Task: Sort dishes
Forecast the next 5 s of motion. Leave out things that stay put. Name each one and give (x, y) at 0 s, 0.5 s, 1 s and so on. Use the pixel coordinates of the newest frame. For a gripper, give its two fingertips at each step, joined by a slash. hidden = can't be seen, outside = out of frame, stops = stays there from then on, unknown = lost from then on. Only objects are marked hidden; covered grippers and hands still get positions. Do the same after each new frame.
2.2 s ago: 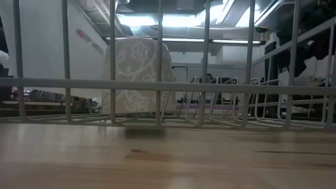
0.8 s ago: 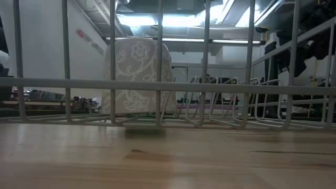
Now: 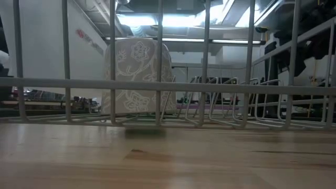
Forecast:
right gripper: (287, 75)/(297, 75) (281, 70)/(295, 74) (262, 67)/(275, 71) (243, 64)/(254, 68) (225, 60)/(234, 65) (219, 85)/(235, 87) (217, 98)/(235, 100) (218, 102)/(235, 104) (219, 103)/(236, 105) stops

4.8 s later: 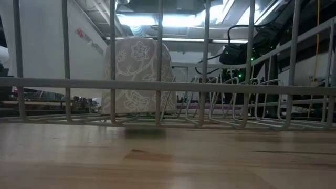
purple plate: (205, 107) (205, 107) (200, 101) (204, 103) (209, 104) (207, 105) (204, 106) stops
right gripper: (220, 104)/(236, 106) (222, 104)/(230, 106) (217, 98)/(224, 99) (219, 95)/(225, 96) (222, 98)/(228, 99) (221, 100)/(228, 101) (219, 102)/(227, 103) (217, 102)/(231, 104) stops

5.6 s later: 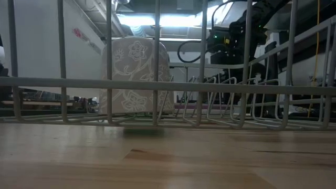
purple plate: (202, 107) (202, 107) (202, 107) (202, 107) (202, 107) (202, 107) (203, 106) (207, 102) (207, 102) (208, 101) (212, 97)
right gripper: (217, 104)/(233, 107) (217, 104)/(233, 107) (217, 104)/(233, 107) (217, 104)/(233, 107) (222, 104)/(233, 107) (223, 104)/(233, 108) (225, 102)/(233, 106) (229, 97)/(236, 101) (230, 96)/(235, 99) (230, 96)/(235, 98) (231, 91)/(236, 93)

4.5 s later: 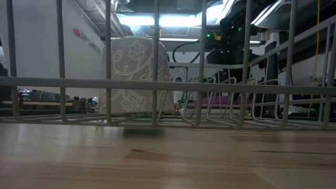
purple plate: (208, 101) (212, 97) (213, 86) (208, 70) (204, 53) (203, 45) (199, 34) (191, 33) (184, 36) (179, 37) (174, 37)
left gripper: outside outside outside outside outside outside (164, 14)/(141, 39) (162, 22)/(141, 46) (160, 29)/(141, 52) (159, 30)/(142, 53) (159, 31)/(143, 53)
right gripper: (230, 96)/(235, 98) (231, 91)/(236, 93) (234, 78)/(238, 79) (228, 63)/(232, 63) (223, 48)/(226, 46) (223, 37)/(226, 35) (225, 28)/(228, 26) (218, 31)/(221, 28) (210, 36)/(213, 33) (207, 37)/(209, 33) (203, 37)/(205, 33)

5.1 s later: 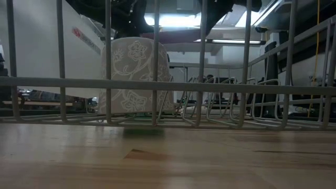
purple plate: (173, 37) (172, 36) (174, 37) (176, 39) hidden hidden hidden hidden hidden (211, 15) (202, 20)
left gripper: (159, 32)/(143, 54) (157, 38)/(150, 47) (156, 39)/(151, 46) (156, 39)/(152, 46) outside outside outside outside outside (191, 5)/(194, 10) (188, 6)/(191, 11)
right gripper: (202, 37)/(204, 33) (201, 36)/(200, 30) (207, 33)/(199, 29) (220, 26)/(213, 26) outside outside outside outside outside outside outside

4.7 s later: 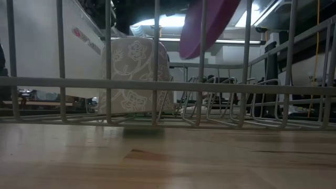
purple plate: (211, 15) (200, 23) (201, 29) (196, 35) (196, 36) (196, 35) (194, 31) (206, 20) (215, 29) (211, 52) (202, 62)
left gripper: (191, 5)/(194, 10) (187, 7)/(191, 11) (189, 9)/(193, 13) (189, 14)/(193, 18) (186, 23)/(191, 26) (184, 25)/(189, 28) (181, 21)/(186, 24) (194, 13)/(198, 17) (202, 23)/(207, 27) (200, 45)/(205, 48) (198, 54)/(202, 57)

